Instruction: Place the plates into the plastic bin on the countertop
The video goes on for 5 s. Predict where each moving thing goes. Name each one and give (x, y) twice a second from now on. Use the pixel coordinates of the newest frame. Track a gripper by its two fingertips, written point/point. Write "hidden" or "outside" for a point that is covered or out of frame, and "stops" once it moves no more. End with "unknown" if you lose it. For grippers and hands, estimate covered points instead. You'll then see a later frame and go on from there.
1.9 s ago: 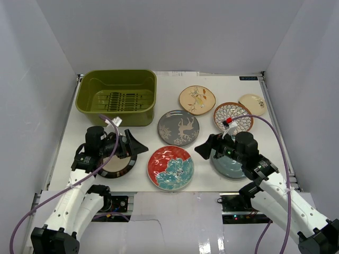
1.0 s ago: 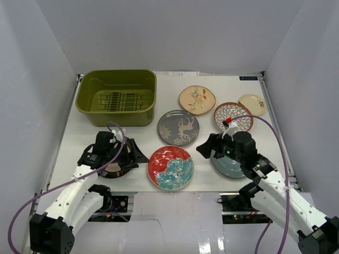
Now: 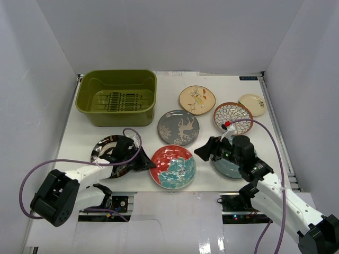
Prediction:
red and teal floral plate: (173, 167) (169, 169) (174, 131) (132, 85) (122, 90) (122, 102) stops
cream plate with dark striped rim: (114, 157) (114, 157) (114, 157) (114, 157) (114, 157) (114, 157) (114, 157) (114, 157) (123, 160) (137, 140) (144, 92)
robot's left gripper: (154, 167)/(154, 167) (152, 167)/(152, 167) (155, 132)/(155, 132) (115, 86)/(115, 86) (108, 94)/(108, 94) (106, 107)/(111, 101) (103, 92)/(116, 83) (110, 87)/(125, 80) (121, 104)/(134, 107) (117, 95)/(131, 103) (125, 115)/(136, 119)
robot's right gripper: (194, 150)/(203, 148) (194, 147)/(205, 146) (200, 137)/(211, 135) (200, 141)/(212, 139) (196, 146)/(206, 143) (182, 153)/(192, 150) (150, 153)/(160, 153) (132, 153)/(140, 155) (134, 155)/(134, 155) (158, 141)/(158, 141) (161, 90)/(161, 90)

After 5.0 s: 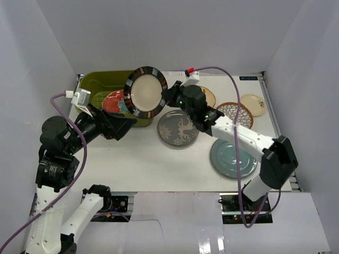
cream plate with dark striped rim: (146, 93) (121, 91) (122, 98) (126, 101) stops
grey reindeer plate: (179, 128) (179, 128) (179, 128) (179, 128) (179, 128) (179, 128) (179, 128) (174, 131) (172, 137) (164, 110) (149, 82)
robot's left gripper: (125, 114)/(136, 118) (123, 134)/(136, 134) (123, 138)/(136, 137) (124, 146)/(135, 142) (133, 152)/(142, 145) (152, 159)/(162, 152) (163, 142)/(168, 137) (163, 138)/(163, 138) (153, 147)/(154, 147) (154, 129)/(154, 129) (116, 82)/(116, 82)
robot's right gripper: (162, 92)/(162, 92) (134, 83)/(135, 83) (132, 94)/(136, 95) (127, 99)/(141, 99) (134, 91)/(151, 88) (178, 101)/(183, 100) (199, 133)/(204, 132) (196, 139)/(200, 139) (195, 138)/(206, 137) (206, 129)/(217, 129) (212, 130)/(221, 131)

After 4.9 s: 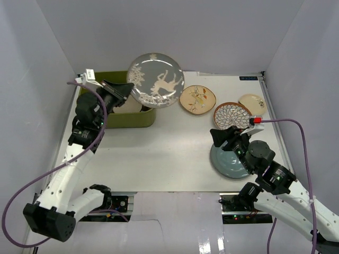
grey reindeer plate: (156, 80) (134, 86) (121, 93) (122, 101) (124, 103) stops
petal-patterned plate with brown rim: (233, 119) (233, 119) (233, 119) (233, 119) (233, 119) (233, 119) (233, 119) (230, 118) (221, 106) (170, 84) (122, 86)
robot's left gripper: (132, 84)/(132, 83) (97, 89)/(97, 89) (104, 99)/(104, 98) (104, 104)/(107, 97) (103, 97)/(113, 85) (133, 101)/(146, 95) (177, 149)/(191, 151) (170, 149)/(184, 154) (153, 130)/(169, 136) (129, 115)/(147, 119) (118, 110)/(136, 113)
robot's right gripper: (211, 129)/(221, 130) (209, 134)/(219, 134) (205, 138)/(216, 138) (203, 139)/(213, 139) (204, 136)/(214, 138) (224, 124)/(234, 129) (244, 123)/(252, 132) (241, 125)/(244, 129) (243, 125)/(243, 125) (192, 82)/(192, 82) (133, 81)/(133, 81)

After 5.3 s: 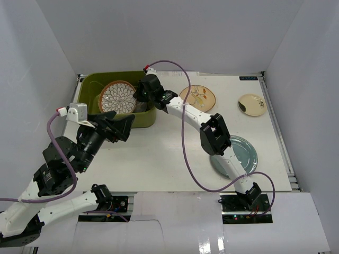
petal-patterned plate with brown rim: (118, 98) (121, 101) (123, 103) stops
plain blue-green plate: (234, 157) (234, 157) (234, 157) (234, 157) (234, 157) (234, 157) (233, 157) (215, 156) (166, 84) (123, 83) (120, 89)
robot's left gripper: (117, 110)/(135, 114) (123, 116)/(141, 118) (134, 120)/(151, 120) (173, 136)/(188, 136) (187, 153)/(200, 153) (208, 154)/(217, 152) (217, 152)/(217, 152) (198, 150)/(198, 150) (148, 89)/(148, 89) (105, 90)/(105, 90) (105, 94)/(105, 94)
robot's right gripper: (135, 94)/(135, 94) (129, 97)/(141, 98) (141, 78)/(158, 78) (227, 111)/(230, 112) (233, 129)/(237, 130) (232, 133)/(236, 134) (230, 133)/(234, 134) (229, 125)/(242, 127) (228, 119)/(242, 121) (216, 121)/(231, 124) (213, 114)/(225, 121)

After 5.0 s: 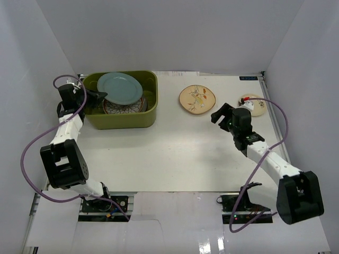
plain blue-green plate: (120, 88) (118, 96) (119, 99) (122, 102) stops
tan plate with bird design: (197, 100) (197, 100) (198, 100) (204, 102) (161, 82) (128, 84) (125, 95) (124, 98) stops
robot's left gripper: (105, 93)/(105, 93) (100, 106)/(106, 94) (95, 101)/(108, 90) (104, 96)/(119, 88) (139, 99)/(147, 106) (138, 96)/(146, 113) (138, 100)/(149, 113) (129, 97)/(143, 105) (136, 111)/(149, 121) (152, 132)/(162, 144) (154, 132)/(164, 144)
robot's right gripper: (213, 114)/(225, 121) (209, 106)/(217, 115) (207, 104)/(212, 109) (218, 106)/(218, 106) (189, 66)/(190, 66) (139, 84)/(139, 84) (133, 89)/(141, 91) (132, 93)/(147, 91) (228, 83)/(233, 85) (252, 111)/(257, 121) (253, 108)/(255, 115)

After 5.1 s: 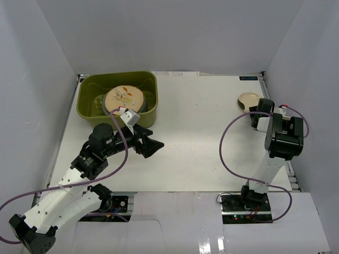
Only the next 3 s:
small cream plate: (251, 103) (246, 93) (167, 56) (123, 94) (124, 98) stops
robot's left gripper: (154, 132)/(164, 144) (149, 128)/(161, 138) (114, 107)/(130, 113) (104, 107)/(122, 111) (101, 107)/(120, 108) (95, 105)/(115, 105) (120, 106)/(139, 108)
robot's right gripper: (253, 109)/(254, 114) (252, 103)/(252, 103) (180, 62)/(180, 62) (136, 93)/(136, 93) (127, 92)/(143, 90) (161, 98)/(178, 95) (214, 117)/(232, 115)

